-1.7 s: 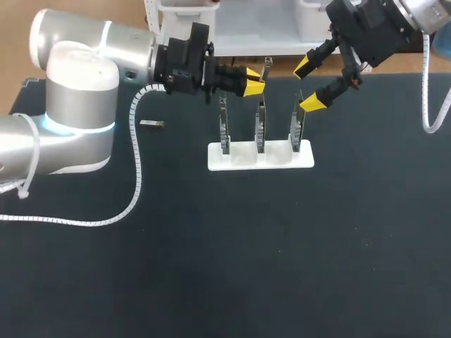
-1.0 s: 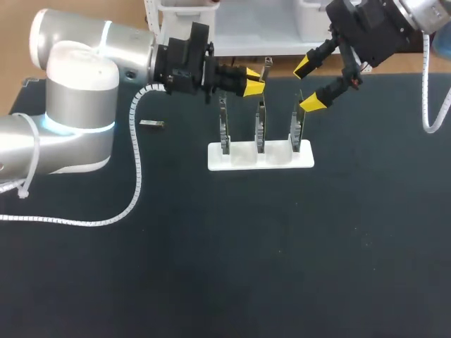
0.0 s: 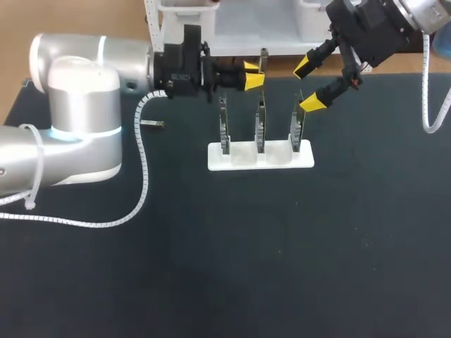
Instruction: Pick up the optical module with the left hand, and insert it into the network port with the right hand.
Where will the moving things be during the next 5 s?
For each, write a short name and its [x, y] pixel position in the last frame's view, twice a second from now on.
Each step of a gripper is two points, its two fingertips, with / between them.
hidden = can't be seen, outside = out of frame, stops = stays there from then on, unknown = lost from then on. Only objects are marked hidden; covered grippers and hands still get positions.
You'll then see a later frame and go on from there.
robot's right gripper: [304, 106]/[298, 75] [304, 106]/[298, 75] [304, 106]/[298, 75] [304, 106]/[298, 75] [298, 94]/[290, 61] [290, 87]/[280, 54] [278, 79]/[269, 46] [274, 79]/[265, 45] [272, 71]/[261, 39] [264, 74]/[254, 45] [268, 78]/[260, 49]

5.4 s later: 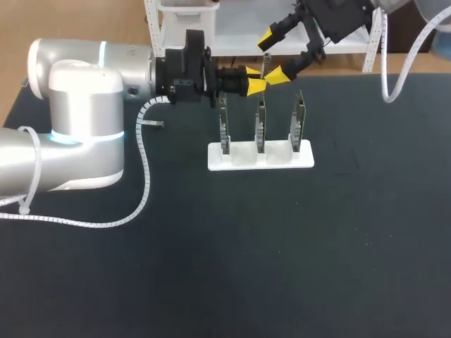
small silver optical module: [265, 68] [265, 68] [265, 68] [265, 68] [265, 68] [265, 68] [265, 68] [265, 69] [265, 70] [264, 76] [263, 83]
robot's left gripper: [263, 79]/[264, 83] [263, 79]/[264, 83] [263, 79]/[264, 83] [263, 77]/[265, 85] [260, 68]/[267, 95] [257, 58]/[262, 89] [244, 61]/[245, 89] [230, 68]/[231, 94] stops
robot's right gripper: [268, 78]/[260, 48] [266, 80]/[258, 49] [263, 69]/[260, 59] [262, 66]/[261, 61] [262, 66]/[261, 61] [262, 66]/[261, 61] [262, 66]/[261, 61] [262, 66]/[261, 61] [262, 66]/[261, 62] [266, 80]/[265, 76] [265, 89]/[264, 85]

